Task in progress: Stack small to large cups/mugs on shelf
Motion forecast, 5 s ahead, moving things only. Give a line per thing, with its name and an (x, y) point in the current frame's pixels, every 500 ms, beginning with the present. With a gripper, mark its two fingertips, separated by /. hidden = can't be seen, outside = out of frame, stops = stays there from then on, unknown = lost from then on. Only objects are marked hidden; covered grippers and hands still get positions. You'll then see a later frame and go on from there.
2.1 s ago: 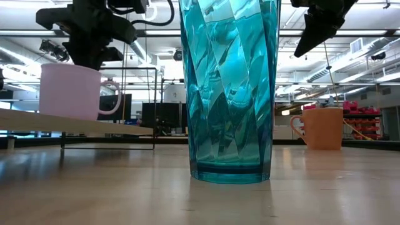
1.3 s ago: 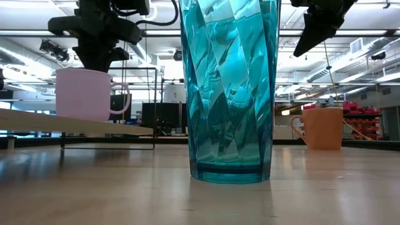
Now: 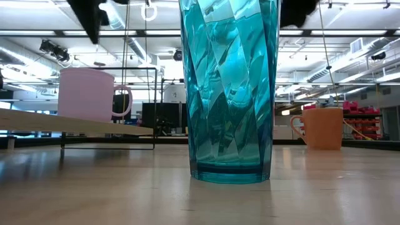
robot's left gripper: (96, 44)/(94, 40) (59, 41)/(57, 38) (52, 84)/(51, 83) (61, 84)/(61, 84) (62, 84)/(62, 84) (62, 84)/(62, 84) (62, 84)/(62, 84) (59, 83)/(58, 83) (59, 83)/(58, 83) (58, 83)/(58, 83) (48, 84)/(47, 84)
robot's right gripper: (263, 32)/(263, 33) (226, 55)/(226, 56) (201, 49)/(201, 49) (164, 67)/(164, 67) (145, 74)/(145, 74) (142, 73)/(142, 73) (136, 80)/(136, 80) (135, 83)/(135, 83) (132, 90)/(132, 90) (125, 91)/(125, 91) (126, 94)/(126, 94)

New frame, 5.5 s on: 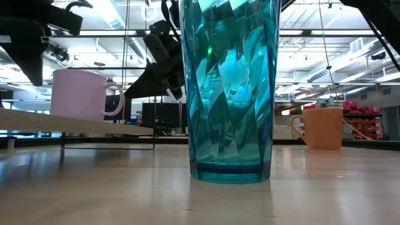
orange mug: (321, 128) (321, 128) (321, 128) (321, 128) (321, 128) (321, 128) (321, 128) (321, 128) (321, 128) (314, 128) (301, 124)
robot's left gripper: (38, 84)/(38, 84) (55, 85)/(55, 85) (59, 86)/(59, 86) (61, 83)/(61, 84) (85, 58)/(85, 58) (117, 34)/(117, 34) (119, 32)/(119, 32) stops
robot's right gripper: (126, 95)/(126, 95) (127, 92)/(127, 92) (125, 92)/(125, 92) (142, 88)/(143, 89) (202, 65)/(203, 65) (278, 62)/(279, 62) (317, 93)/(319, 92) (332, 108)/(335, 107) (331, 116)/(334, 116) (324, 119)/(325, 119) (307, 110)/(307, 110)

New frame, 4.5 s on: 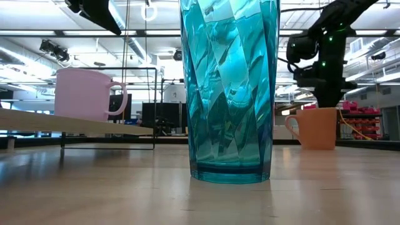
orange mug: (314, 128) (301, 124) (270, 88) (248, 101) (234, 114) (232, 118) (231, 121) stops
robot's right gripper: (324, 119)/(325, 119) (307, 110)/(307, 110) (276, 77)/(276, 78) (248, 95)/(247, 95) (226, 103)/(226, 103) (223, 109)/(222, 109) (218, 107)/(217, 107) (221, 65)/(221, 68) (253, 58)/(253, 60) (232, 78)/(232, 78) (210, 73)/(210, 73)

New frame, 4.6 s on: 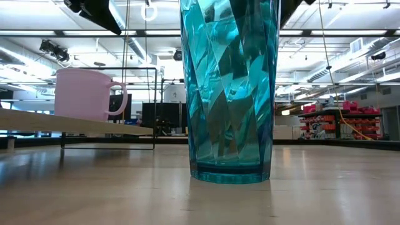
orange mug: (230, 122) (230, 122) (230, 122) (223, 122) (204, 123) (210, 124) stops
robot's left gripper: (120, 33)/(120, 33) (120, 33)/(121, 33) (120, 33)/(121, 33) (120, 33)/(121, 33) (120, 33)/(121, 33) (125, 36)/(125, 37) (175, 24)/(176, 24) (193, 73)/(193, 73) (197, 79)/(198, 78) (188, 86)/(189, 85) (185, 88)/(185, 87)
robot's right gripper: (225, 76)/(225, 77) (208, 72)/(208, 72) (206, 85)/(206, 85) (216, 105)/(216, 105) (234, 118)/(234, 118) (229, 91)/(229, 91) (228, 82)/(228, 83) (230, 88)/(230, 88) (228, 93)/(228, 96) (219, 97)/(219, 99) (216, 104)/(217, 106)

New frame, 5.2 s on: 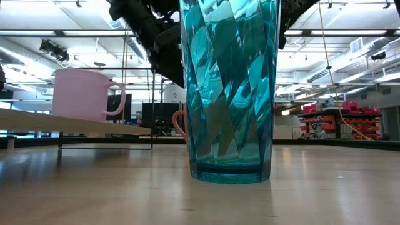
orange mug: (209, 125) (213, 124) (218, 124) (231, 124) (247, 123) (259, 121) (266, 122) stops
robot's left gripper: (186, 87)/(187, 86) (195, 79)/(196, 78) (195, 63)/(196, 62) (193, 65)/(194, 64) (193, 65)/(194, 64) (193, 65)/(194, 64) (193, 65)/(194, 64) (194, 64)/(195, 63) (210, 34)/(210, 31) (214, 40)/(214, 34) (209, 65)/(210, 60)
robot's right gripper: (217, 104)/(217, 106) (217, 106)/(218, 106) (220, 107)/(220, 107) (231, 113)/(231, 113) (234, 111)/(234, 111) (243, 113)/(243, 113) (251, 110)/(251, 110) (252, 107)/(252, 107) (270, 53)/(270, 54) (312, 51)/(312, 55) (322, 110)/(322, 114)

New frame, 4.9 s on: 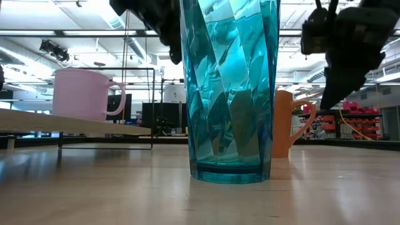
orange mug: (267, 124) (262, 124) (254, 124) (247, 124) (244, 124) stops
robot's left gripper: (211, 60)/(211, 54) (207, 81)/(208, 77) (208, 84)/(209, 79) (208, 84)/(209, 80) (212, 81)/(214, 76) (228, 55)/(230, 49) (230, 13)/(232, 8) (230, 61)/(233, 59) (223, 67)/(227, 64) (221, 85)/(225, 82) (219, 99)/(223, 96)
robot's right gripper: (324, 105)/(324, 109) (314, 113)/(314, 117) (286, 109)/(287, 112) (265, 103)/(266, 106) (261, 103)/(262, 105) (262, 95)/(263, 98) (289, 77)/(287, 81) (323, 66)/(320, 69) (339, 88)/(336, 90) stops

